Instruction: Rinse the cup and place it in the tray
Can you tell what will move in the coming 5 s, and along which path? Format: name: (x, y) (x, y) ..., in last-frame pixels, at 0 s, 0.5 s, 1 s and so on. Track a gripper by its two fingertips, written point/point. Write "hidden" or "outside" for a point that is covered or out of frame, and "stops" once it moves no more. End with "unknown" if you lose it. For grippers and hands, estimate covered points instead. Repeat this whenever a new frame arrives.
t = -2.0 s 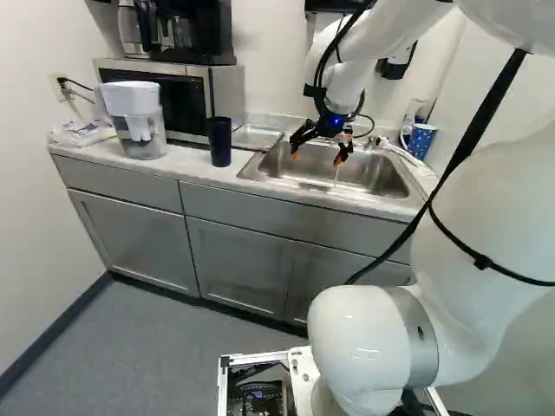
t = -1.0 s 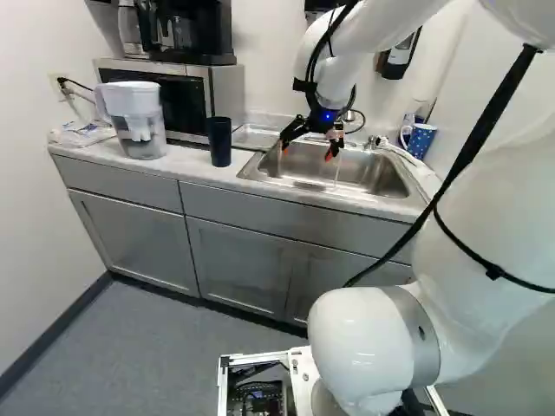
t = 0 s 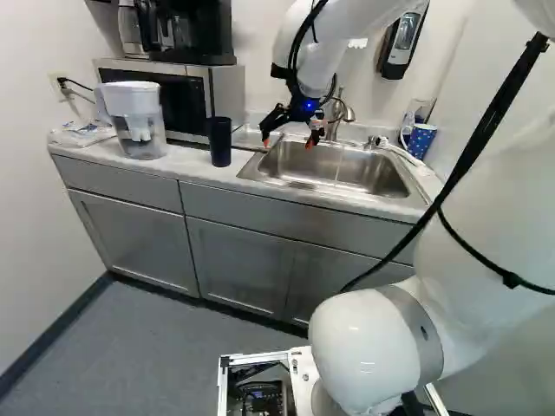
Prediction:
black gripper with orange tips: (265, 145)/(307, 149) (249, 147)/(291, 149) (233, 148)/(275, 150) (219, 150)/(261, 150) (212, 150)/(255, 148) (212, 150)/(255, 148) (212, 150)/(254, 149) (209, 151)/(252, 150) (207, 152)/(249, 151) (205, 147)/(248, 148) (204, 142)/(246, 144)

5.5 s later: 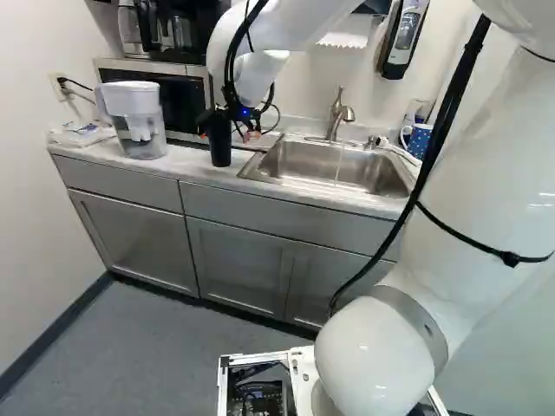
black gripper with orange tips: (202, 137)/(245, 140) (202, 137)/(244, 139) (204, 149)/(245, 148) (201, 146)/(242, 147) (199, 139)/(240, 141) (198, 137)/(239, 140) (196, 139)/(238, 142) (195, 140)/(237, 144) (194, 140)/(237, 144) (199, 140)/(234, 144) (207, 140)/(231, 144)

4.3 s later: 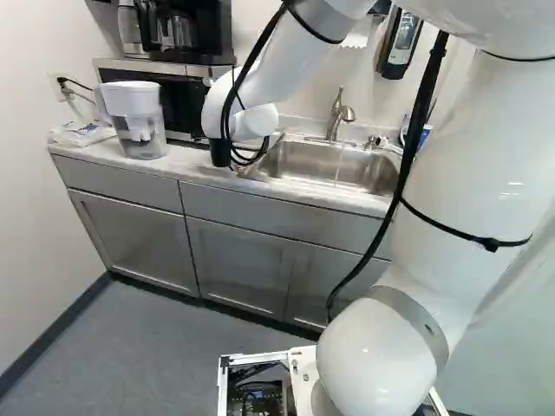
dark blue cup: (220, 141) (219, 142) (219, 142) (228, 131) (241, 122) (254, 117) (267, 115) (278, 114) (289, 114) (301, 114) (310, 116)
black gripper with orange tips: (194, 140)/(237, 144) (206, 140)/(231, 144) (207, 140)/(231, 144) (216, 128)/(240, 132) (228, 118)/(253, 122) (242, 112)/(267, 117) (255, 111)/(279, 115) (266, 110)/(290, 115) (277, 111)/(302, 115) (289, 111)/(313, 116) (298, 113)/(322, 117)

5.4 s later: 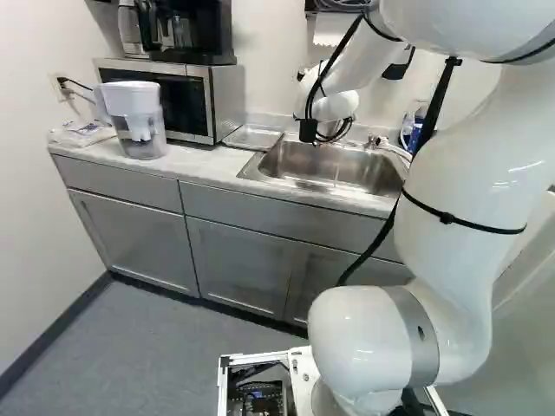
dark blue cup: (310, 120) (309, 129) (308, 136) (307, 142) (307, 144) (306, 146) (309, 147) (317, 149) (325, 153) (334, 156) (340, 157)
black gripper with orange tips: (297, 118)/(322, 122) (297, 127)/(321, 131) (296, 133)/(320, 138) (296, 140)/(319, 144) (295, 141)/(319, 146) (295, 143)/(318, 147) (298, 144)/(322, 149) (305, 146)/(329, 151) (313, 151)/(337, 155) (322, 153)/(346, 157) (328, 154)/(353, 158)

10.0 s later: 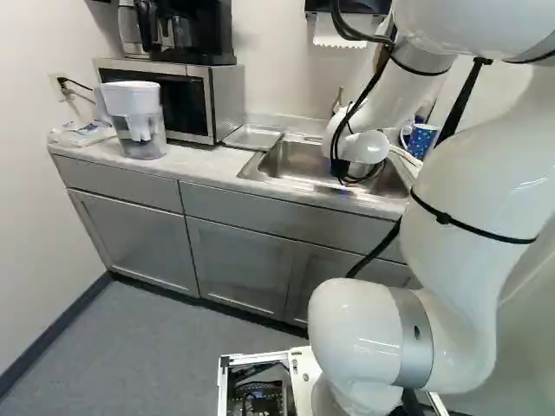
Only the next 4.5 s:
dark blue cup: (342, 157) (342, 157) (342, 157) (342, 157) (342, 157) (342, 157) (342, 157) (342, 157) (335, 156) (325, 154)
black gripper with orange tips: (330, 154)/(354, 159) (330, 154)/(354, 159) (330, 154)/(354, 159) (330, 154)/(354, 159) (330, 154)/(354, 159) (330, 154)/(354, 159) (330, 154)/(354, 159) (330, 154)/(354, 159) (323, 153)/(347, 157) (313, 151)/(337, 156)

